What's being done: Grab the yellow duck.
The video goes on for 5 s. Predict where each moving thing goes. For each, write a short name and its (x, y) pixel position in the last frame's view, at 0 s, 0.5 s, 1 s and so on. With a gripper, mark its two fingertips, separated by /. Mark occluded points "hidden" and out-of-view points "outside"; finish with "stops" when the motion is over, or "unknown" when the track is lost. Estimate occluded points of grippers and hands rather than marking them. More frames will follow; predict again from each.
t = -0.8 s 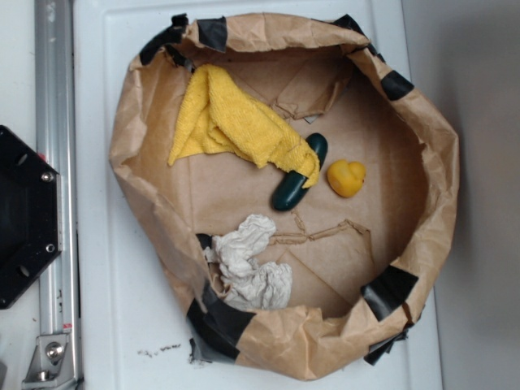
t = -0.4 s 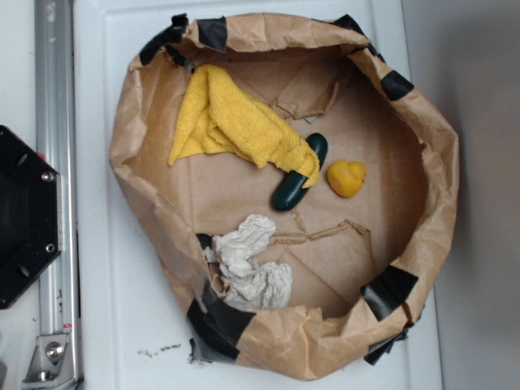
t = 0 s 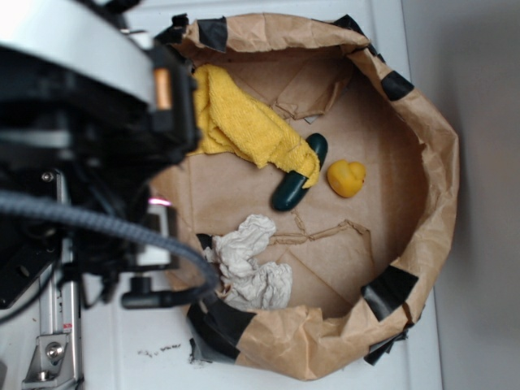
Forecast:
yellow rubber duck: (346, 178) (346, 178) (346, 178) (346, 178) (346, 178) hidden hidden hidden hidden (351, 193) (349, 191)
black robot gripper: (150, 89)/(154, 175) (259, 108)/(263, 180) (276, 120)/(278, 189) (293, 132)/(294, 197) (305, 142)/(302, 207) (349, 146)/(347, 211) (364, 154)/(362, 219) (367, 159)/(363, 225) (375, 163)/(371, 228) (362, 153)/(358, 210) (348, 150)/(345, 199)

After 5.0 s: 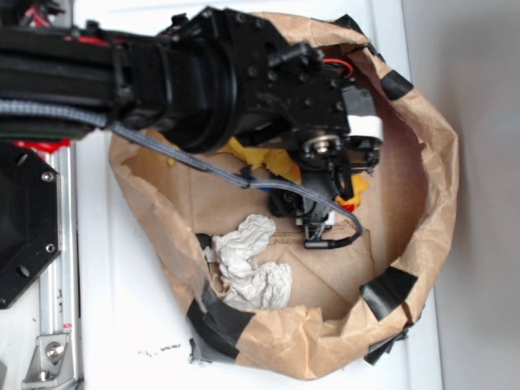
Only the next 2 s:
yellow rubber duck: (349, 191) hidden hidden hidden (364, 149)
black robot gripper: (348, 150)/(345, 199) (378, 164)/(376, 219) (378, 153)/(375, 199) (370, 136)/(366, 169) (366, 126)/(361, 151)

